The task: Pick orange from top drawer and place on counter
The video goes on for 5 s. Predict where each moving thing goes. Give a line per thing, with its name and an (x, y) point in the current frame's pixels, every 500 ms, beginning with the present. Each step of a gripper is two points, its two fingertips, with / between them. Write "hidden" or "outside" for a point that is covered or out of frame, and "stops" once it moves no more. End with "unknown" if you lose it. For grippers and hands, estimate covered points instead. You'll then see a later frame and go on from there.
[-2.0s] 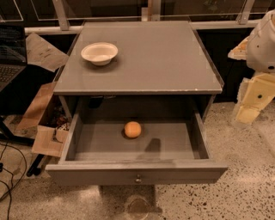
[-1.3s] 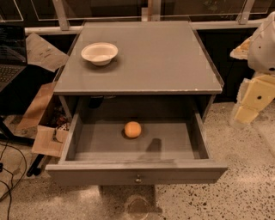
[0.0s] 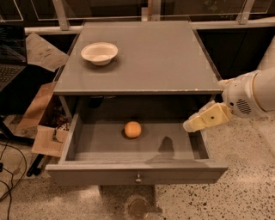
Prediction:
robot gripper: (185, 126)/(219, 82) (184, 125)/(217, 80) (177, 130)/(211, 88) (165, 137)/(196, 99) (151, 140)/(179, 104) (141, 141)/(169, 106) (135, 140)/(164, 107) (134, 143)/(163, 112) (131, 144)/(160, 115) (126, 144)/(155, 116) (118, 141)/(148, 114)

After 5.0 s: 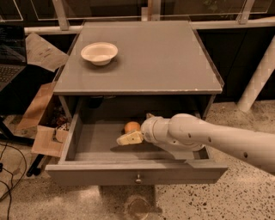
orange: (133, 130) (133, 130) (133, 130) (130, 131) (128, 131) (128, 131) (128, 127) (135, 123) (140, 119) (140, 111) (133, 97)
robot gripper: (118, 141)/(148, 114) (113, 141)/(144, 115) (112, 142)/(142, 117) (115, 138)/(137, 119) (118, 134)/(132, 122) (118, 133)/(132, 121) (119, 128)/(133, 116) (124, 124)/(139, 112) (128, 121)/(144, 107) (128, 113)/(144, 98) (122, 101)/(135, 83)

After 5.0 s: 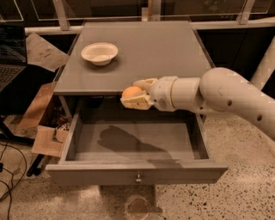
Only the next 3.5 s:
orange: (133, 97) (124, 86) (123, 80) (127, 75) (131, 71) (131, 70) (133, 67) (135, 68)
robot gripper: (122, 101)/(135, 83) (114, 90)/(124, 73) (114, 83)/(124, 68) (117, 78)/(129, 65) (120, 73)/(134, 62) (121, 72)/(134, 61) (122, 70)/(136, 57) (118, 64)/(139, 44)

